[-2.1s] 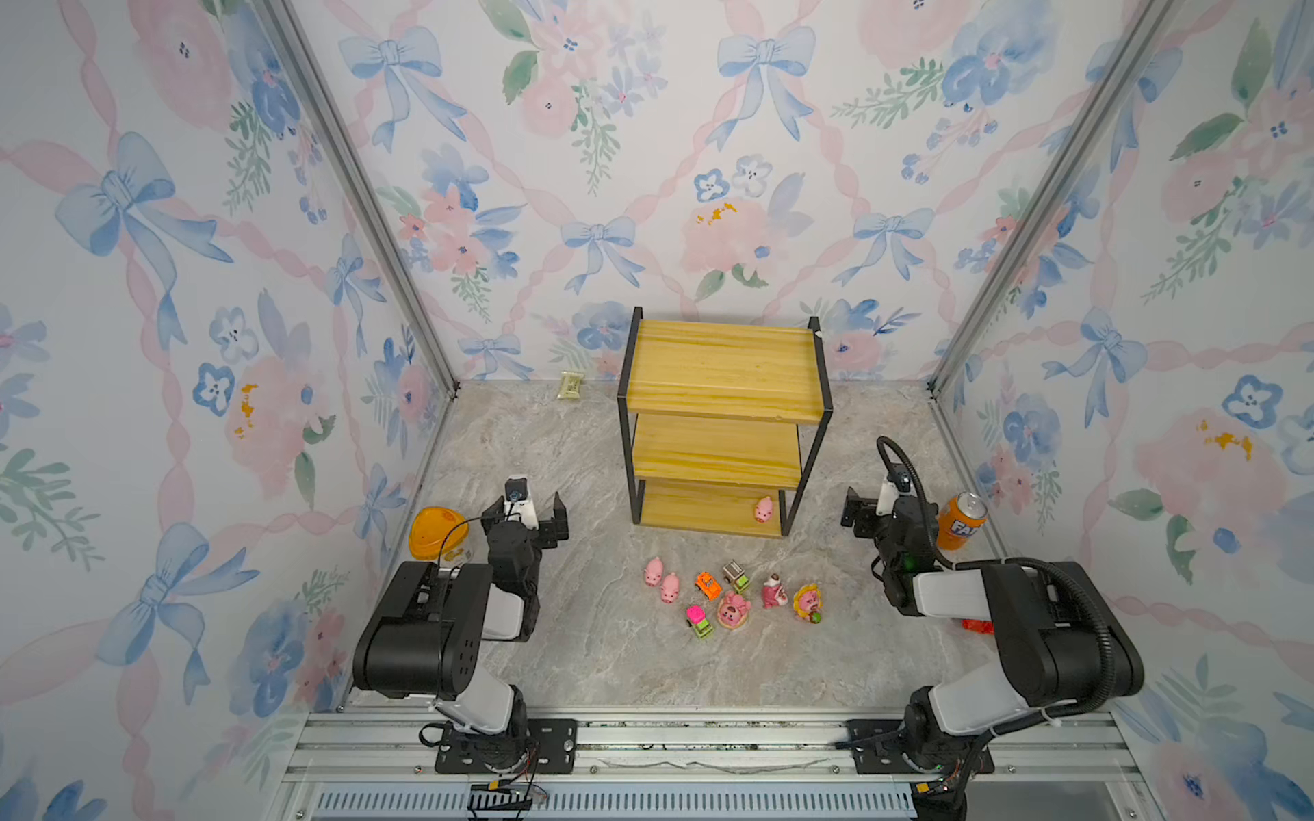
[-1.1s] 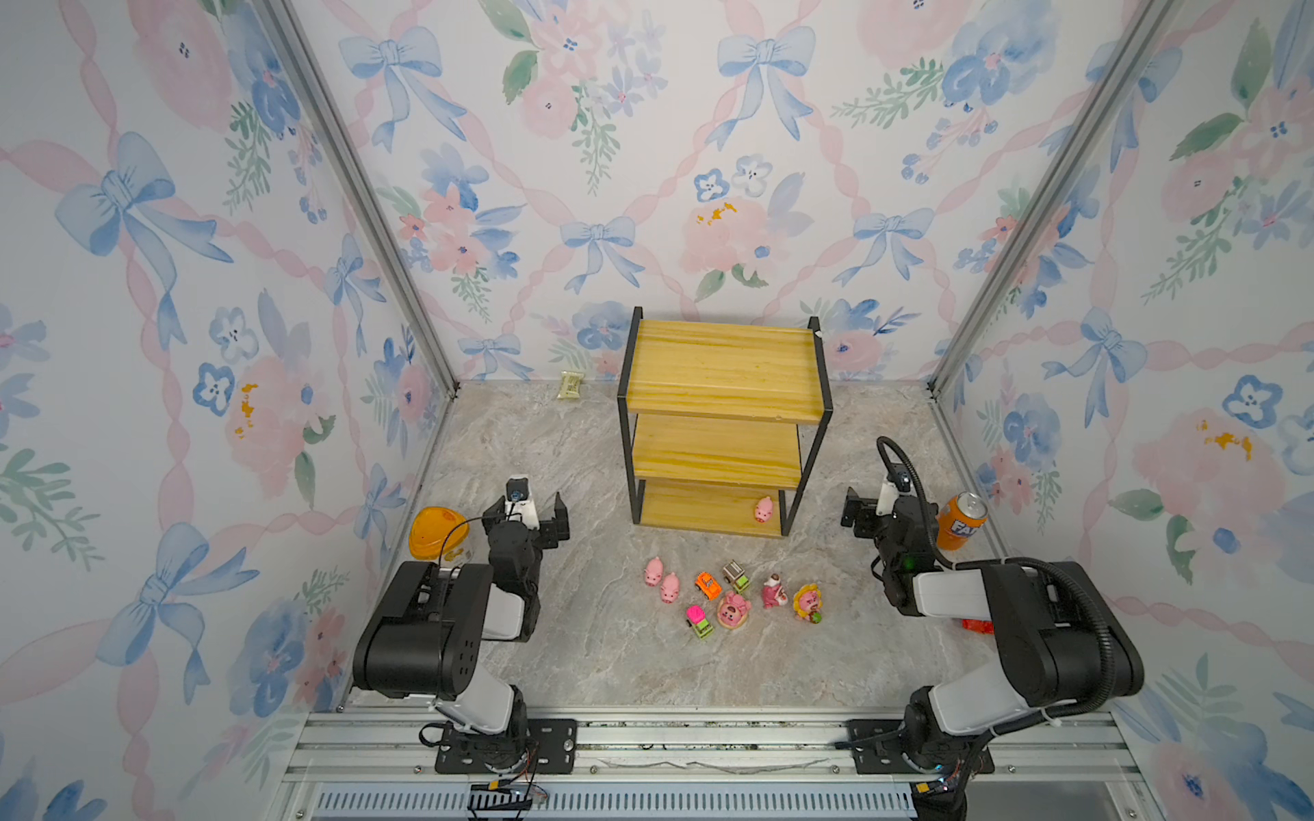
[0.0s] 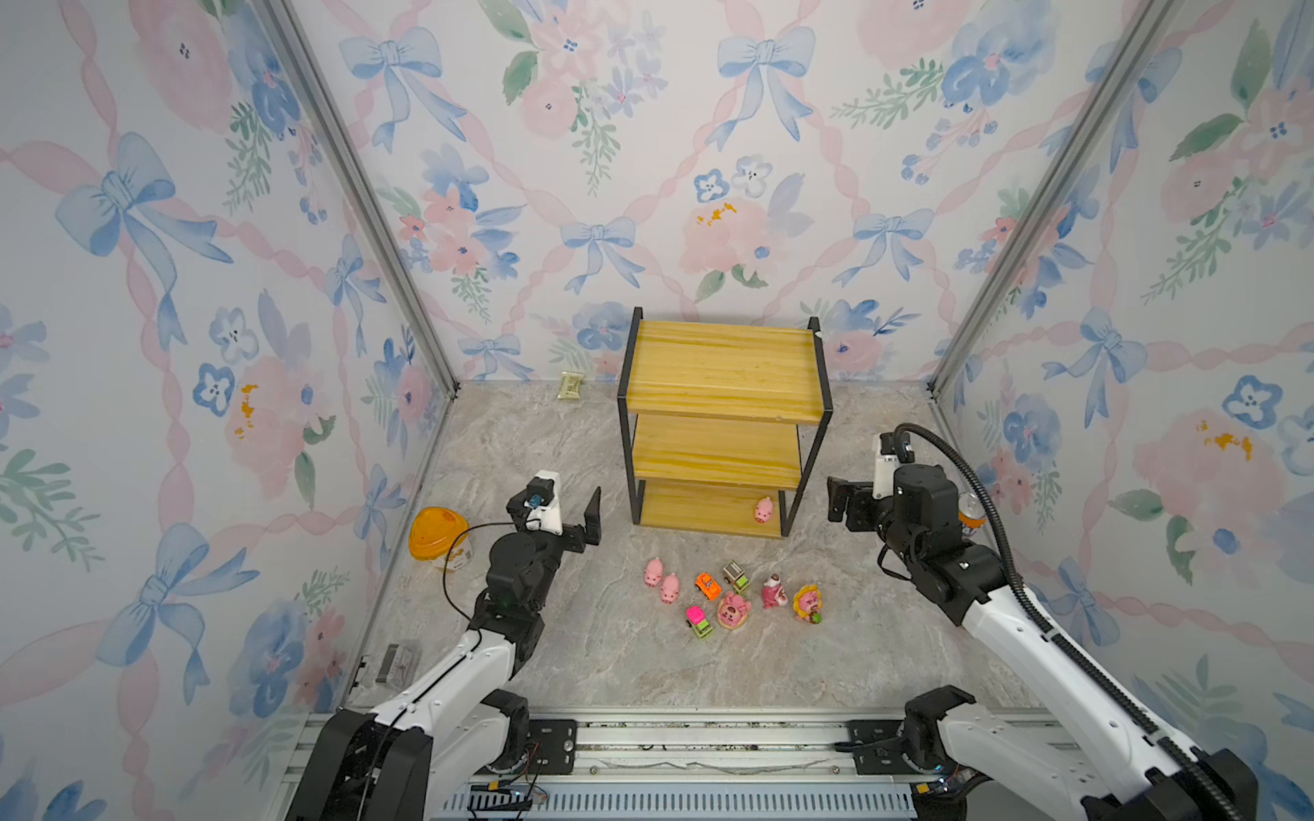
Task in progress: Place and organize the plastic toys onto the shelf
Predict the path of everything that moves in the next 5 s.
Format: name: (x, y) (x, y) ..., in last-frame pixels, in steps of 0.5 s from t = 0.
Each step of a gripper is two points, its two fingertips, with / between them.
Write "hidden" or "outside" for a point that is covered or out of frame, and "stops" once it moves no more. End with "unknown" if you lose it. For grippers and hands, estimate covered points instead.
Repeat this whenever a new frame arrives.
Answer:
robot's left gripper: (547, 481)/(600, 491) (612, 542)/(656, 558) (628, 564)/(659, 573) (623, 574)/(654, 582) (627, 577)/(661, 586) (635, 572)/(662, 579) (639, 574)/(659, 579) (644, 567)/(660, 572) (637, 572)/(659, 579) stops
robot's right gripper: (828, 481)/(883, 480) (831, 549)/(883, 550) (833, 552)/(884, 555) stops

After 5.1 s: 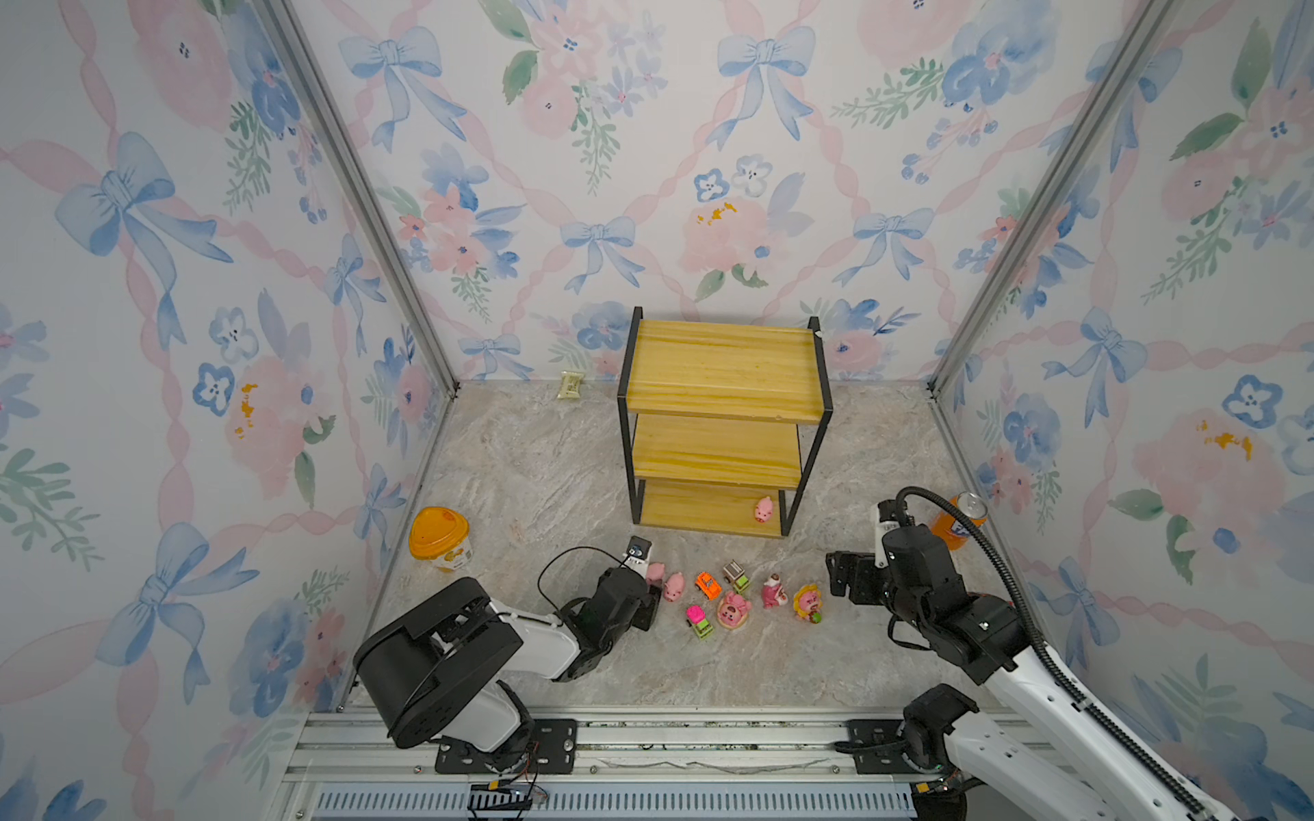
pink toy pig: (653, 573) (655, 571) (654, 570) (653, 567) (653, 562) (668, 550) (703, 531) hidden hidden hidden hidden
robot's left gripper: (632, 573)/(659, 584) (641, 573)/(658, 581) (645, 574)/(656, 580) (646, 572)/(655, 576) (645, 570)/(653, 574) (660, 552)/(669, 555) (699, 536)/(707, 539) (716, 521)/(724, 523) stops

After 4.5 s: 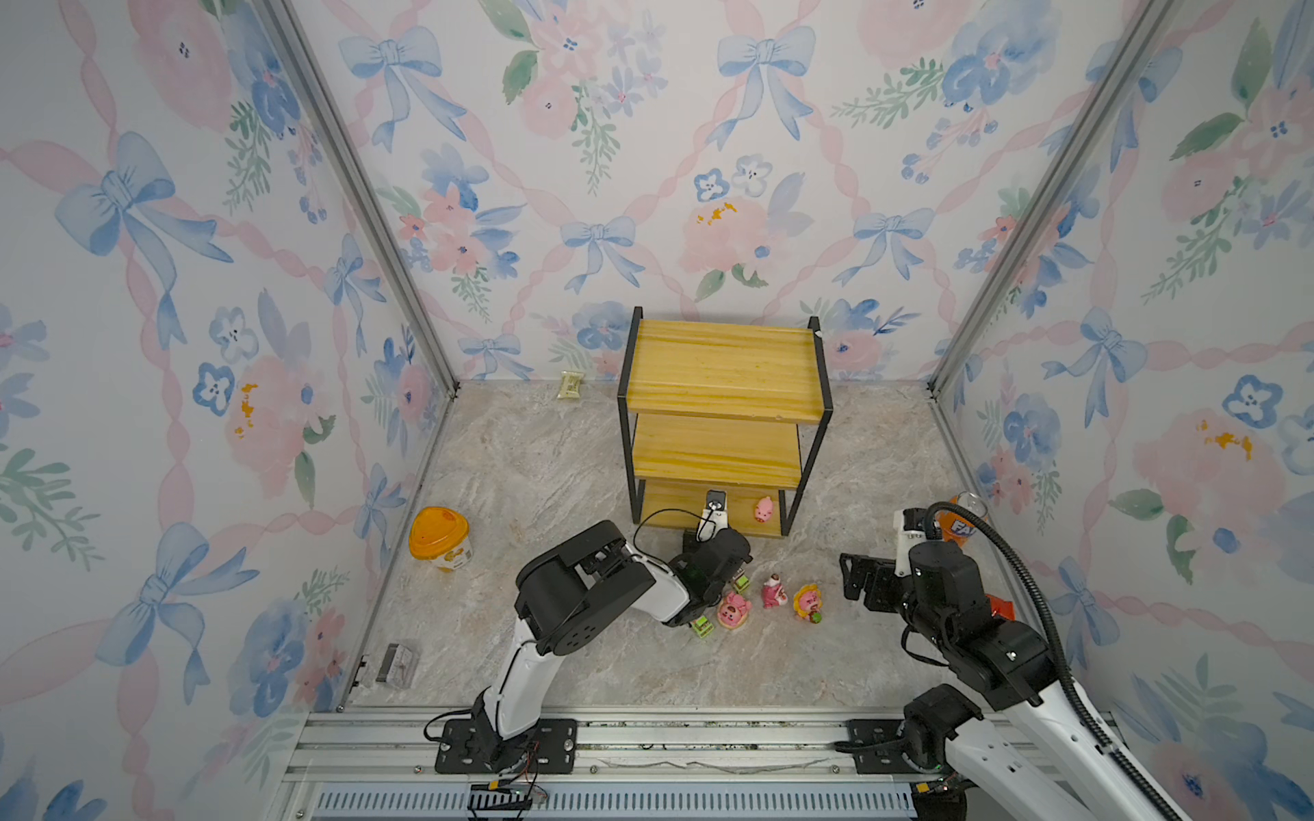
robot's left gripper: (715, 518)/(724, 520) (716, 516)/(725, 517) (714, 513)/(725, 514) (710, 513)/(728, 515) (702, 514)/(728, 517) (696, 515)/(732, 519) (681, 529)/(721, 535) (651, 557)/(689, 567) (643, 576)/(677, 587) (634, 585)/(668, 596) (623, 591)/(658, 601)

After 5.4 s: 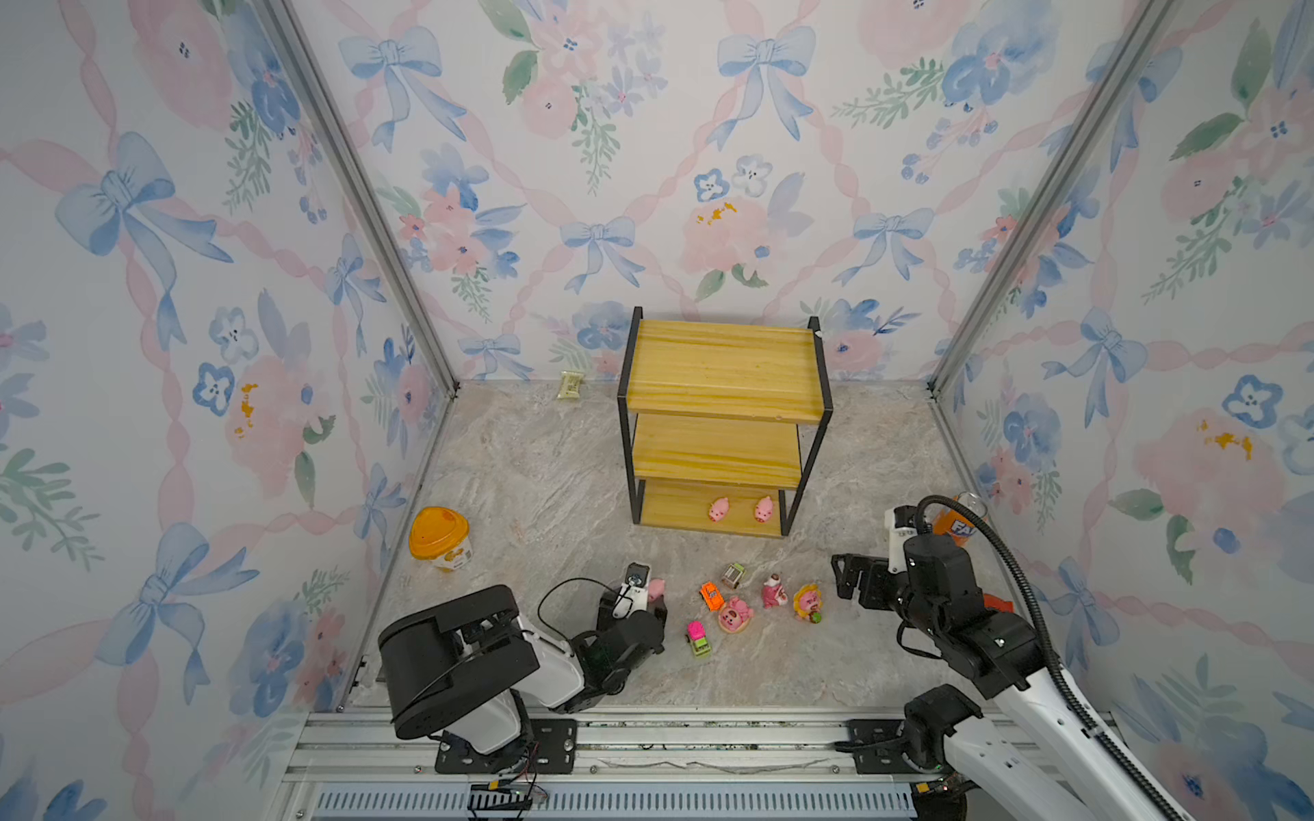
pink toy pig: (655, 589) (654, 587) (659, 585) (662, 574) (666, 557) (675, 527) (682, 511) (682, 507) hidden hidden hidden
robot's left gripper: (627, 589)/(661, 599) (632, 587)/(660, 596) (649, 590)/(665, 596) (652, 588)/(667, 594) (665, 562)/(679, 566) (670, 531)/(686, 533) (675, 516)/(691, 517) (675, 511)/(692, 510) stops

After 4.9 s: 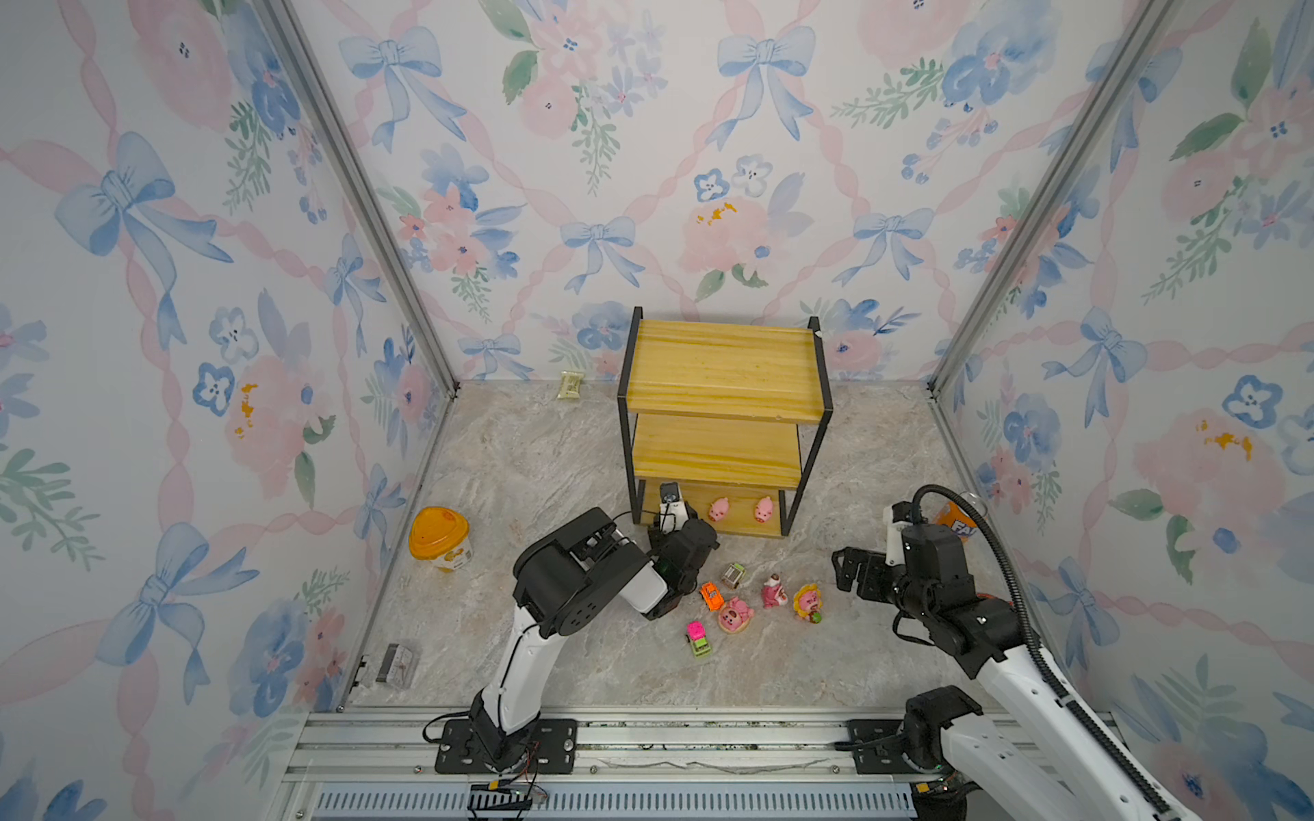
pink and green toy truck: (698, 638) (698, 638) (698, 638) (698, 638) (698, 638) (699, 640) (709, 663) (720, 686) hidden hidden hidden
robot's left gripper: (670, 506)/(687, 504) (669, 502)/(692, 499) (666, 503)/(695, 499) (665, 510)/(696, 507) (656, 538)/(689, 537) (645, 575)/(677, 580) (667, 617)/(698, 630) (643, 617)/(676, 625) (634, 617)/(666, 621) stops
robot's right gripper: (834, 556)/(885, 565) (834, 556)/(884, 565) (833, 557)/(883, 566) (832, 558)/(881, 566) (829, 559)/(877, 566) (830, 557)/(878, 565) (826, 559)/(875, 565) (760, 652)/(789, 631) (719, 693)/(747, 669) (709, 702)/(735, 679) (707, 710)/(730, 689)

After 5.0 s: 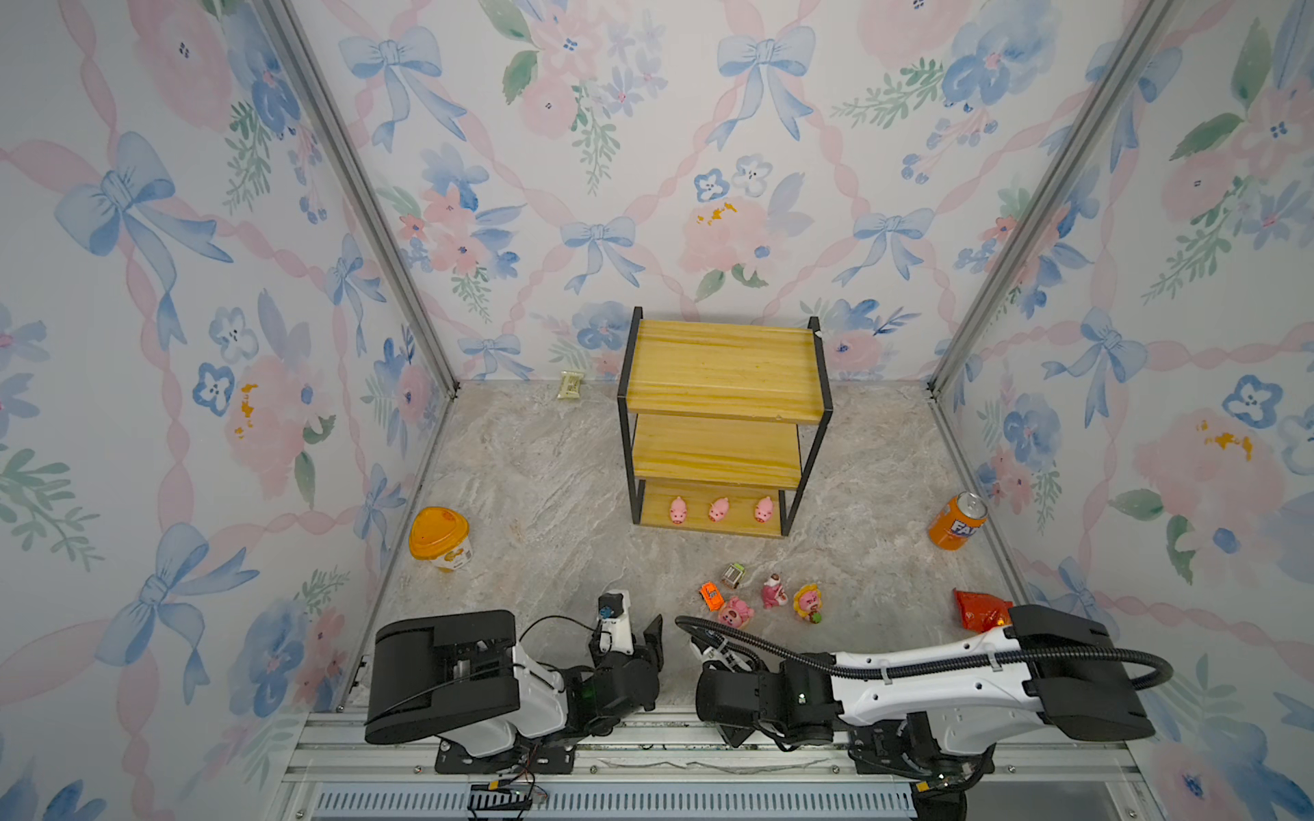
pink and green toy truck: hidden hidden hidden hidden (708, 632) (697, 539) (681, 506) (677, 485) (665, 472) (659, 465) (657, 462)
robot's left gripper: (628, 617)/(660, 620) (627, 617)/(659, 619) (627, 617)/(659, 618) (627, 617)/(659, 618) (627, 616)/(659, 618) (624, 616)/(656, 617) (610, 608)/(644, 610) stops
robot's right gripper: (707, 710)/(730, 689) (705, 705)/(727, 686) (709, 700)/(728, 685) (713, 696)/(726, 686) (706, 643)/(717, 634) (693, 548)/(704, 540) (677, 518)/(688, 510) (673, 494)/(685, 486) (659, 482)/(671, 475) (653, 475)/(665, 469) (653, 465)/(665, 459)

